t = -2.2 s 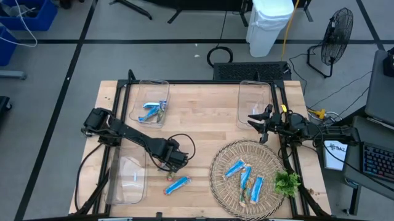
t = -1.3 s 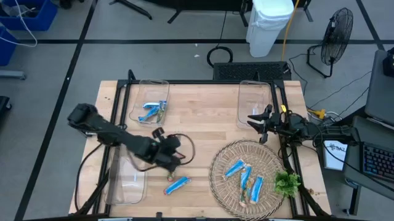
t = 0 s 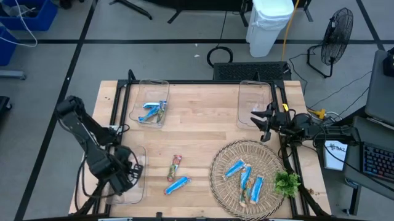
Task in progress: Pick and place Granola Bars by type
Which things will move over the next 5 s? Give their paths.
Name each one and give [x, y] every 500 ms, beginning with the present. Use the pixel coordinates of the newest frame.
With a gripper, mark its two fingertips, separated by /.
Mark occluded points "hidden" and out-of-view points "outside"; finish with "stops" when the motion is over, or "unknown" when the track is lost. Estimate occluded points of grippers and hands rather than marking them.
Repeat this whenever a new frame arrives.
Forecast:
blue granola bar: [177, 185] [177, 185] [177, 185] [177, 185] [177, 185] [177, 185] [177, 185] [177, 185] [176, 178] [175, 164] [174, 157]
blue and multicoloured granola bar: [174, 168] [174, 168] [174, 168] [174, 168] [174, 168] hidden hidden [174, 168] [175, 165] [175, 156] [175, 149]
robot's left gripper: [128, 167]/[128, 167] [121, 168]/[121, 168] [119, 167]/[120, 167] [121, 165]/[124, 166] [157, 156]/[159, 156] [180, 171]/[180, 172] [182, 192]/[182, 193] [180, 194]/[180, 195] [174, 186]/[174, 186] [173, 167]/[173, 167] [171, 160]/[171, 160]

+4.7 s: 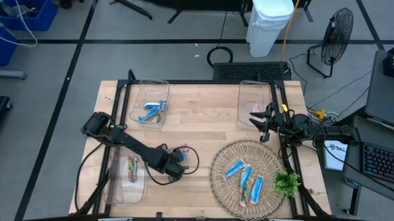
blue granola bar: [174, 158] [174, 157] [174, 157] [174, 157] hidden hidden hidden [163, 154] [143, 160] [131, 164] [131, 165]
robot's left gripper: [171, 161]/[171, 161] [174, 159]/[174, 159] [175, 155]/[175, 159] [175, 151]/[177, 158] [174, 154]/[176, 159] [175, 156]/[176, 156] [179, 153]/[179, 154] [167, 149]/[168, 150] [144, 155]/[145, 155] [125, 163]/[126, 163] [122, 164]/[123, 164]

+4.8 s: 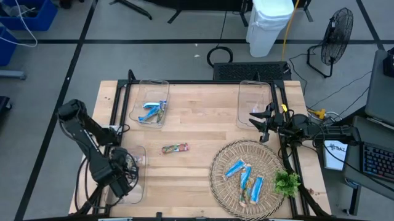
blue and multicoloured granola bar: [175, 149] [175, 149] [175, 149] [175, 149] [175, 149] [175, 149] [175, 149] [175, 149] [172, 149] [157, 153] [143, 160]
robot's left gripper: [121, 165]/[121, 165] [123, 163]/[124, 163] [124, 163]/[125, 163] [128, 162]/[133, 163] [138, 156]/[144, 158] [158, 141]/[161, 144] [166, 140]/[170, 147] [169, 145]/[172, 153] [171, 152]/[171, 152] [164, 147]/[164, 148] [138, 163]/[138, 163]

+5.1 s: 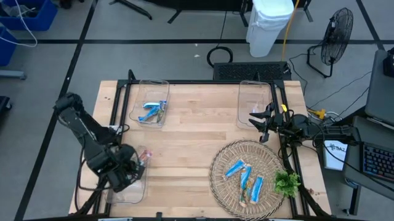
blue and multicoloured granola bar: [140, 163] [131, 165] [134, 167] [142, 175] stops
robot's left gripper: [134, 166]/[135, 166] [126, 171]/[127, 171] [129, 170]/[130, 170] [126, 167]/[134, 170] [150, 143]/[156, 149] [161, 131]/[166, 136] [160, 121]/[161, 123] [150, 117]/[150, 118] [152, 121]/[152, 121] [155, 119]/[155, 119] [156, 120]/[156, 120]

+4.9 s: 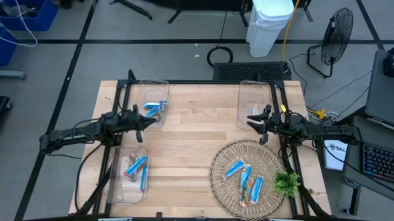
blue granola bar: [235, 169] [235, 169] [235, 169] [235, 169] [235, 169] [235, 169] [235, 169] [235, 169] [231, 161] [239, 131] [247, 100]
robot's right gripper: [247, 122]/[248, 117] [247, 122]/[248, 118] [247, 122]/[248, 118] [247, 124]/[247, 120] [249, 139]/[247, 135] [231, 171]/[230, 166] [229, 174]/[228, 169] [229, 172]/[229, 172] [226, 163]/[226, 163] [235, 129]/[235, 129] [244, 96]/[244, 96]

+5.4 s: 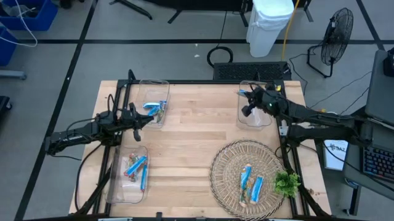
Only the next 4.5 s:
blue granola bar: [248, 96] [251, 97] [254, 98] [254, 98] [253, 100] [251, 104] stops
robot's right gripper: [246, 90]/[246, 90] [251, 91]/[251, 91] [251, 91]/[251, 91] [251, 91]/[251, 91] [251, 91]/[251, 91] [250, 92]/[252, 90] [239, 129]/[237, 126] [240, 175]/[238, 171] [242, 187]/[240, 178] [242, 184]/[240, 177]

